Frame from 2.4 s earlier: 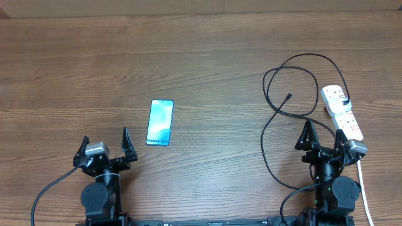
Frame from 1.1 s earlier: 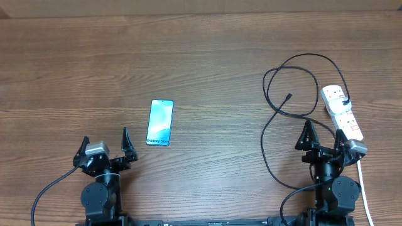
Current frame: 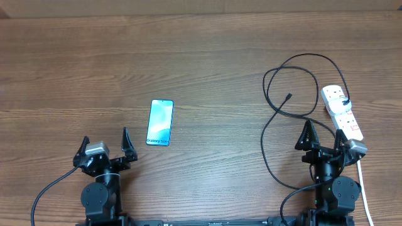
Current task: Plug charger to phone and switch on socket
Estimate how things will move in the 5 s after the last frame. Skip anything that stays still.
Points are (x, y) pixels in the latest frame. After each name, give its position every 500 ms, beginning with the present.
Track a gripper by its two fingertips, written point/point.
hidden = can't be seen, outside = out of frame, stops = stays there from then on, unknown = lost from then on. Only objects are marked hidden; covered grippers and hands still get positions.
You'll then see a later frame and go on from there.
robot's left gripper: (87, 138)/(121, 131) (87, 138)/(121, 131) (87, 138)/(121, 131) (87, 138)/(121, 131) (87, 138)/(121, 131) (98, 136)/(131, 132) (96, 130)/(131, 127) (112, 110)/(147, 107) (137, 109)/(170, 110) (144, 118)/(174, 118) (145, 116)/(174, 117)

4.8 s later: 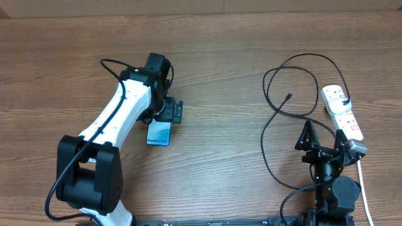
blue-screen Galaxy smartphone: (160, 122) (160, 122) (160, 122) (160, 122) (161, 122) (164, 120) (169, 121) (172, 122) (174, 118) (183, 119) (198, 114)
robot's left gripper: (145, 117)/(175, 118) (142, 114)/(172, 116) (143, 120)/(171, 122) (145, 123)/(169, 123) (148, 123)/(166, 123) (152, 122)/(169, 118) (162, 123)/(177, 115) (163, 120)/(179, 113) (162, 122)/(179, 116) (175, 125)/(190, 117) (193, 120)/(205, 108)

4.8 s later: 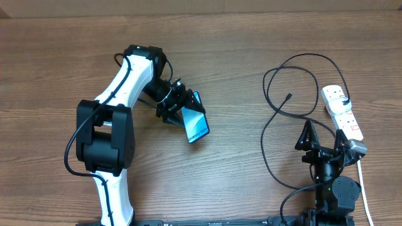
blue-screen Galaxy smartphone: (193, 117) (205, 109) (206, 108) (207, 105) (207, 99) (207, 94) (207, 94) (207, 92) (208, 93) stops
robot's left gripper: (186, 123)/(200, 113) (198, 116)/(209, 104) (199, 114)/(209, 102) (199, 114)/(210, 101) (201, 107)/(211, 93) (202, 103)/(211, 88) (202, 102)/(211, 86) (203, 101)/(211, 85) (203, 101)/(211, 85) (206, 103)/(215, 87) (205, 103)/(215, 88)
robot's right gripper: (309, 123)/(338, 131) (283, 130)/(296, 130) (269, 141)/(275, 143) (278, 120)/(291, 137) (263, 116)/(278, 131) (220, 118)/(242, 114) (205, 104)/(226, 100) (204, 97)/(217, 95) (205, 96)/(218, 95) (209, 94)/(219, 95) (211, 95)/(216, 95)

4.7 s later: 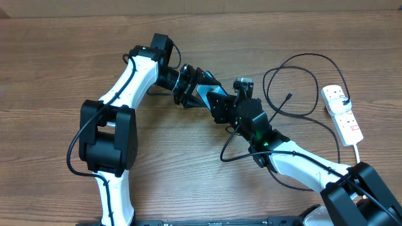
blue-screen Galaxy smartphone: (211, 94) (210, 95) (208, 97) (204, 96) (192, 107) (190, 112) (190, 114) (193, 111) (186, 112) (180, 115) (179, 117)
robot's left gripper: (206, 103)/(215, 88) (205, 103)/(215, 88) (204, 104)/(215, 86) (196, 99)/(211, 76) (152, 76)/(175, 60) (81, 126)/(120, 108) (111, 131)/(141, 111) (160, 132)/(171, 105) (173, 129)/(174, 105) (173, 124)/(174, 109) (174, 117)/(174, 109)
robot's right gripper: (210, 94)/(218, 95) (212, 96)/(215, 96) (214, 97)/(215, 97) (210, 98)/(210, 98) (199, 103)/(199, 103) (193, 118)/(193, 118) (191, 121)/(191, 121) (201, 111)/(201, 111) (191, 116)/(191, 116) (184, 117)/(184, 117) (183, 119)/(183, 119)

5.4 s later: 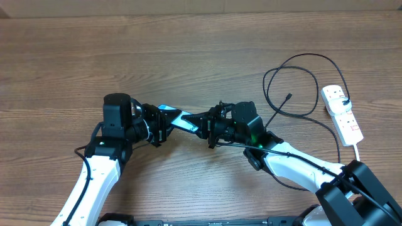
blue-screen Galaxy smartphone: (178, 119) (173, 117) (169, 115) (171, 113) (183, 111) (189, 110) (190, 111) (191, 111) (191, 111) (184, 108) (176, 106)
black charger cable: (297, 115) (297, 115) (297, 115) (297, 115) (297, 115) (297, 115) (297, 115) (297, 115) (297, 117) (297, 122) (294, 129)
robot's left gripper: (178, 117)/(178, 114) (177, 117)/(177, 115) (174, 114)/(174, 114) (161, 114)/(161, 114) (178, 102)/(178, 102) (192, 108)/(192, 108) (192, 108)/(192, 108) (192, 108)/(192, 108) (192, 107)/(192, 107) (185, 108)/(185, 107) (180, 102)/(180, 101)
robot's right gripper: (184, 120)/(184, 120) (184, 121)/(184, 121) (183, 116)/(184, 130) (193, 115)/(212, 126) (245, 102)/(269, 118) (276, 94)/(293, 105) (278, 97)/(292, 106) (282, 98)/(289, 103) (284, 105)/(284, 105) (270, 118)/(270, 118) (242, 150)/(242, 150)

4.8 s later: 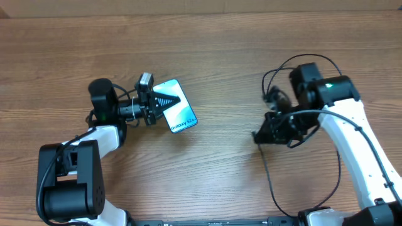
blue-screen Galaxy smartphone: (175, 106) (178, 105) (182, 104) (187, 103) (189, 104) (190, 105) (190, 105) (189, 104) (187, 101) (188, 98) (189, 97)
black charger cable: (298, 128) (288, 129) (285, 128) (281, 127) stops
robot's left gripper: (178, 103)/(178, 102) (181, 102)/(181, 102) (188, 101)/(188, 101) (189, 100)/(189, 100) (193, 102)/(193, 102) (193, 102)/(193, 102) (193, 103)/(193, 103) (193, 102)/(193, 102) (190, 98)/(190, 98) (192, 96)/(192, 96) (191, 93)/(191, 93)
robot's right gripper: (257, 142)/(257, 142) (221, 149)/(221, 149) (211, 146)/(211, 146) (209, 142)/(209, 142) (208, 142)/(208, 142) (208, 142)/(208, 142) (207, 141)/(208, 141) (207, 139)/(207, 139) (202, 134)/(205, 133) (205, 136)/(220, 131) (207, 134)/(215, 131)

